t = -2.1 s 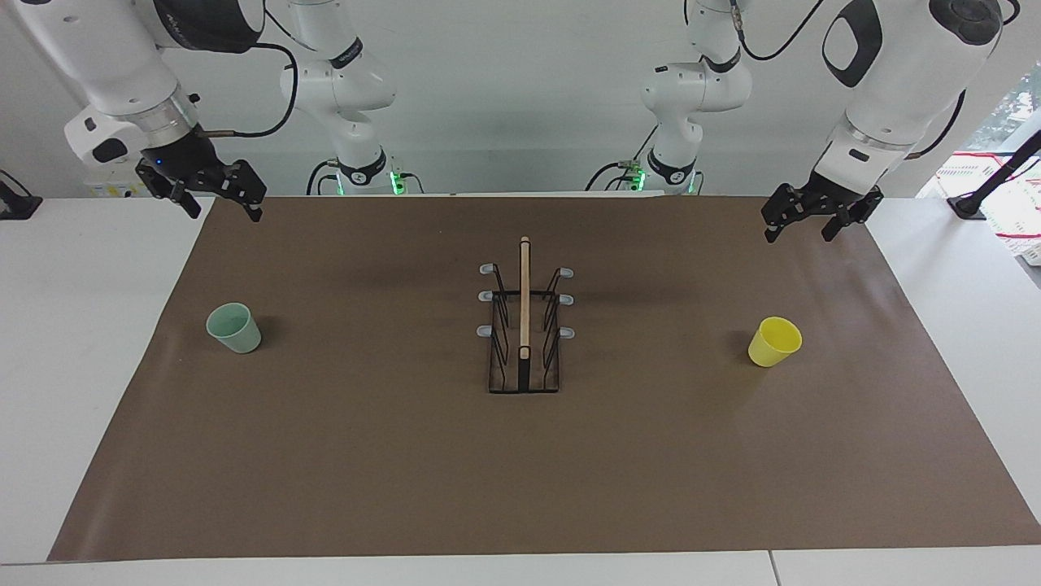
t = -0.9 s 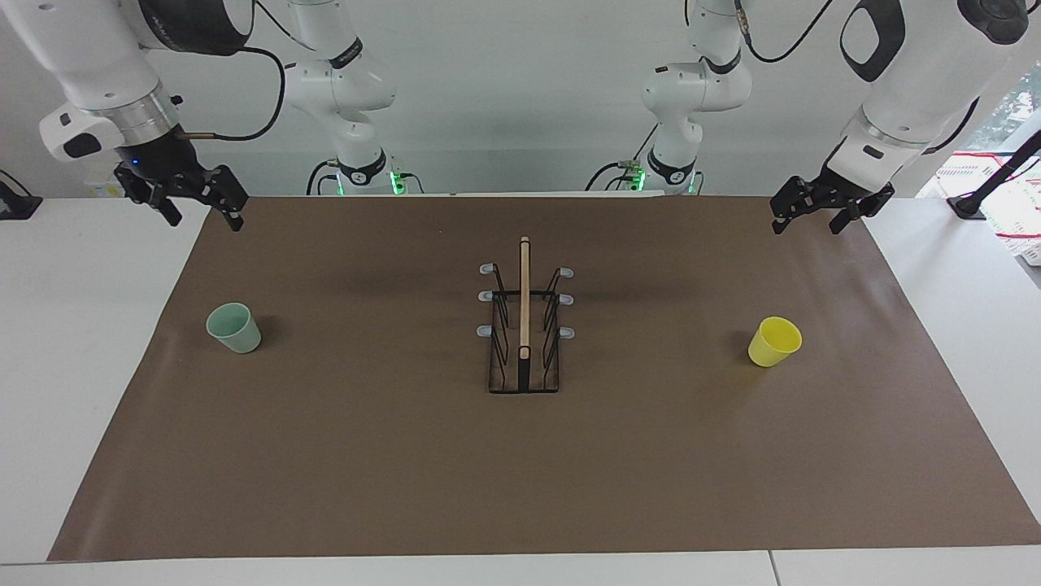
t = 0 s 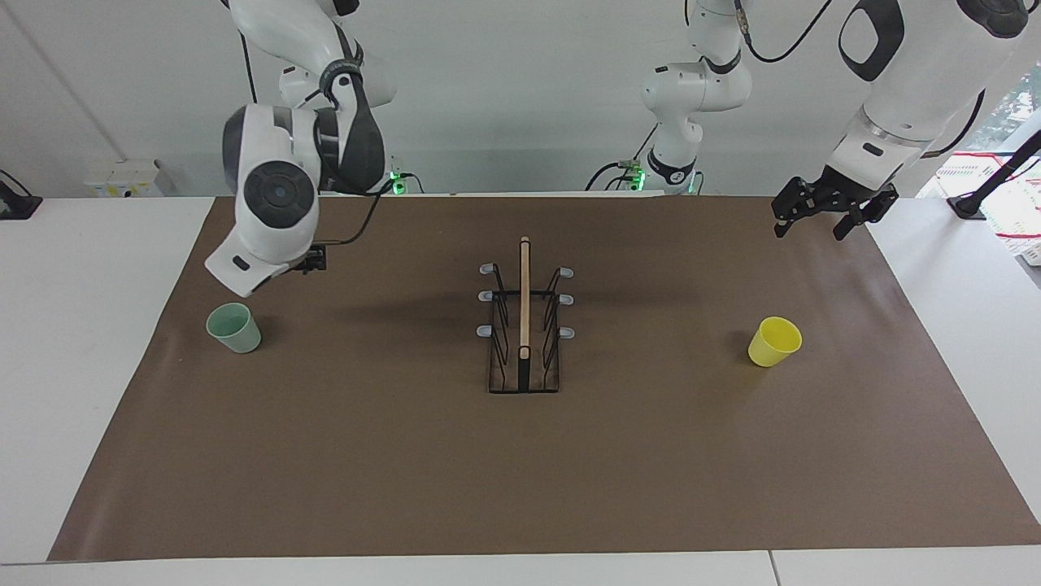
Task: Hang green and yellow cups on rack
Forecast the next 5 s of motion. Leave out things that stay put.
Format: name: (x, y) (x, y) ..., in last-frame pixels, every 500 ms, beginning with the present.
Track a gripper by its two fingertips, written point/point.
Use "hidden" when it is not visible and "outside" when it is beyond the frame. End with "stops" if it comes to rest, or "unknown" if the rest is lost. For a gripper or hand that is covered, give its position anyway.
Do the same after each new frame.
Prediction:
green cup: (234, 327) (234, 327) (234, 327) (234, 327) (234, 327) (232, 328) (229, 329) (223, 326) (216, 311) (259, 292) (322, 252)
yellow cup: (774, 342) (774, 342) (774, 342) (774, 342) (774, 342) (774, 342) (774, 342) (774, 342) (770, 345) (777, 339) (723, 329)
robot's left gripper: (783, 233)/(838, 234) (778, 233)/(828, 229) (797, 267)/(832, 253) (826, 333)/(829, 299) (845, 368)/(830, 327) (817, 366)/(797, 327) (796, 370)/(769, 334) (792, 369)/(763, 334) (772, 374)/(752, 348) (795, 369)/(774, 345) (739, 363)/(737, 338)
robot's right gripper: (243, 268)/(300, 268) (244, 305)/(285, 276) (269, 339)/(291, 303) (275, 347)/(280, 308) (261, 351)/(263, 313) (246, 355)/(247, 316) (228, 356)/(231, 318) (215, 348)/(223, 323) (196, 325)/(224, 307) (233, 306)/(268, 290) (317, 268)/(348, 247)

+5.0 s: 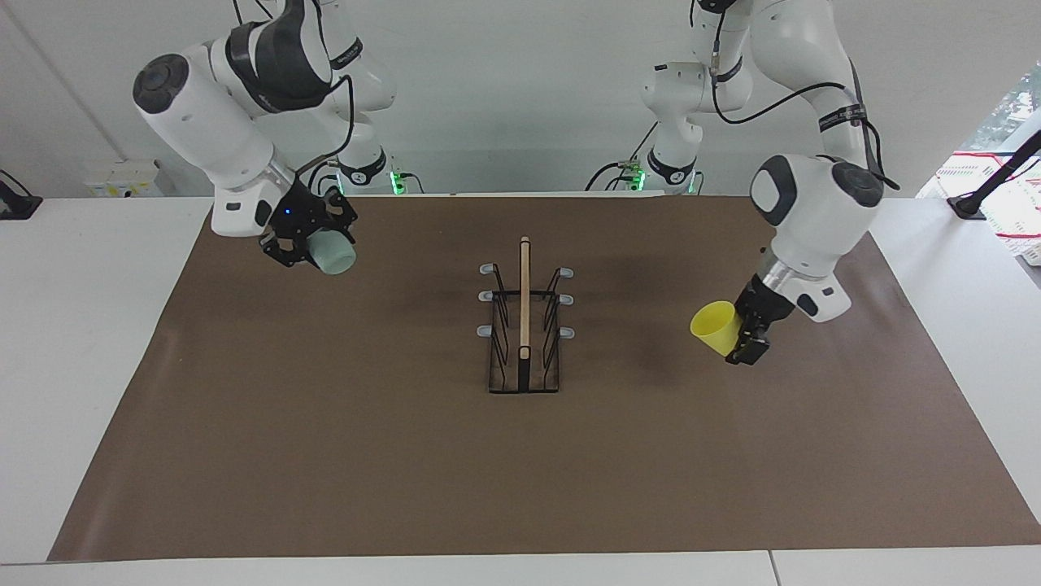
green cup: (327, 249) (380, 216) (420, 219) (450, 229) (467, 247) (475, 256) (491, 259) stops
yellow cup: (719, 329) (634, 305) (602, 282) (588, 268) (580, 262) (571, 257) (559, 263) (559, 283) stops
robot's left gripper: (732, 363)/(731, 338) (644, 335)/(655, 312) (607, 301)/(620, 278) (600, 295)/(612, 273) (594, 289)/(606, 267) (586, 280)/(599, 260) (570, 272)/(583, 253) (566, 268)/(591, 240) (651, 274)/(691, 255) (727, 271)/(776, 268) (769, 248)/(823, 247)
robot's right gripper: (322, 263)/(352, 241) (381, 240)/(402, 206) (447, 236)/(465, 199) (460, 255)/(477, 220) (474, 272)/(492, 240) (479, 278)/(497, 247) (498, 281)/(516, 251) stops

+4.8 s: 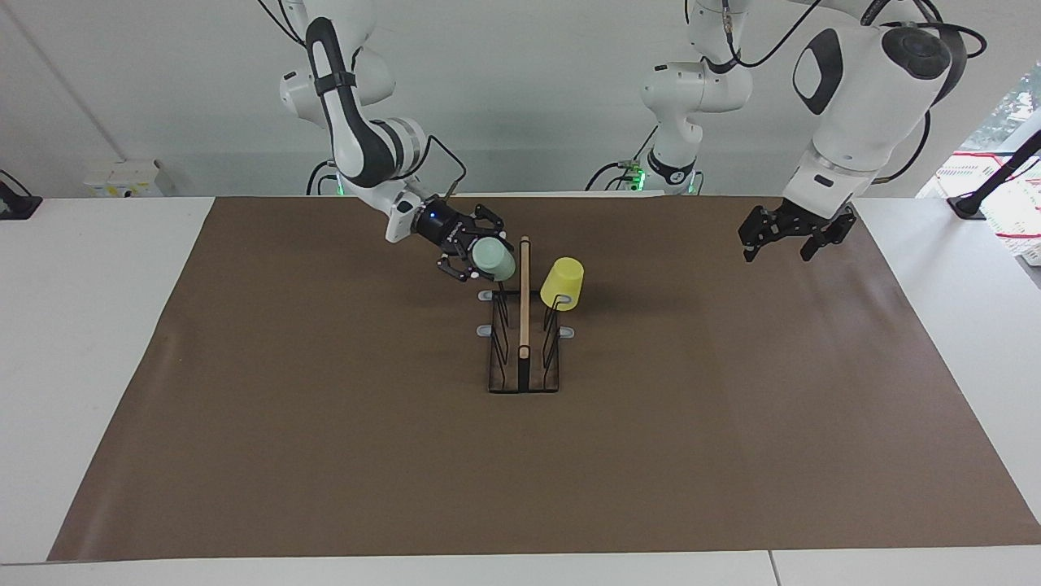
green cup: (493, 257) (491, 261) (490, 273) (490, 282) stops
robot's left gripper: (752, 258)/(804, 256) (783, 242)/(837, 242) stops
robot's right gripper: (496, 279)/(515, 252) (494, 281)/(514, 252) (491, 281)/(518, 243) (469, 292)/(496, 252) (388, 299)/(412, 254) (301, 265)/(340, 224) (221, 230)/(278, 206) (220, 215)/(283, 203) (210, 209)/(272, 205) (207, 209)/(267, 206) (195, 215)/(255, 215)

